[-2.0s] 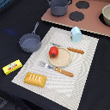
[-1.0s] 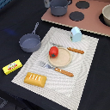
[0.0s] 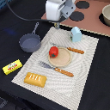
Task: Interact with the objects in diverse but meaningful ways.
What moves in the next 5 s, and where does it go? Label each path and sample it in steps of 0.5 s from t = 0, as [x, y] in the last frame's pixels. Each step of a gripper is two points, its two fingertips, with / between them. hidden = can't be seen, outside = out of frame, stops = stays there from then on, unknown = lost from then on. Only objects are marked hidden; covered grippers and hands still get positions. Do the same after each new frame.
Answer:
red toy tomato: [54, 52] [54, 52] [54, 52] [54, 52] [54, 52] [54, 52] [54, 52] [55, 51] [57, 49] [59, 47] [64, 31]
gripper: [59, 25]/[66, 16] [52, 34]/[61, 26] [47, 42]/[59, 35] [43, 49]/[57, 44] [44, 49]/[59, 46] [45, 50]/[59, 48] [45, 53]/[59, 50] [46, 53]/[59, 51] [49, 53]/[57, 51] [53, 47]/[63, 45] [59, 30]/[67, 28]

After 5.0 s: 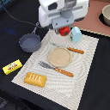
red toy tomato: [64, 31] [63, 24] [60, 29] [60, 30] [60, 31] [60, 32] [59, 33] [59, 33] [58, 34] hidden hidden
gripper: [59, 30]/[67, 28] [58, 24]/[66, 21] [56, 29]/[63, 26] [54, 32]/[61, 29] [54, 33]/[61, 31] [55, 31]/[64, 27] [57, 25]/[69, 20] [59, 18]/[74, 13] [55, 26]/[71, 22] [48, 40]/[65, 35] [38, 54]/[54, 47]

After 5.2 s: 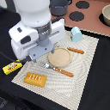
toy bread loaf: [35, 80] [35, 80] [35, 80] [35, 80] [36, 80] [36, 80] [41, 79] [54, 72] [65, 62] [69, 55] [66, 54]
gripper: [35, 58]/[51, 50] [30, 67]/[41, 55] [29, 77]/[38, 62] [34, 81]/[43, 66] [32, 83]/[41, 69] [31, 83]/[37, 73] [34, 83]/[39, 74] [49, 76]/[54, 66] [61, 65]/[64, 56] [67, 57]/[69, 49] [64, 56]/[66, 48]

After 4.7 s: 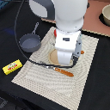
toy bread loaf: [69, 53] [64, 54] [62, 54] [61, 56] stops
gripper: [67, 56]/[68, 48] [63, 56]/[64, 48] [61, 55]/[63, 47] [59, 57]/[61, 49] [63, 58]/[66, 44] [60, 49]/[63, 36] [50, 46]/[54, 33] [45, 41]/[50, 29] [40, 38]/[48, 27] [38, 37]/[46, 27] [34, 37]/[44, 29]

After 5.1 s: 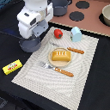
gray frying pan: [30, 42] [30, 42] [30, 42] [31, 42] [31, 42] [31, 39] [38, 31] [50, 19] [60, 10] [66, 6] [70, 4]
gripper: [34, 37]/[44, 29] [35, 37]/[45, 30] [35, 38]/[46, 32] [35, 40]/[45, 34] [38, 39]/[41, 37] [41, 36]/[41, 36] [48, 25]/[49, 25] [60, 13]/[60, 13] outside outside outside

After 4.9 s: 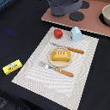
gray frying pan: [69, 4] [74, 4] [77, 7] [80, 9] [83, 11] [82, 12] [81, 13] stops
gripper: outside outside outside [89, 1]/[89, 1] [88, 5]/[89, 5] [86, 8]/[86, 7] [85, 8]/[85, 8] [85, 9]/[85, 8] [87, 6]/[89, 1] outside [85, 1]/outside

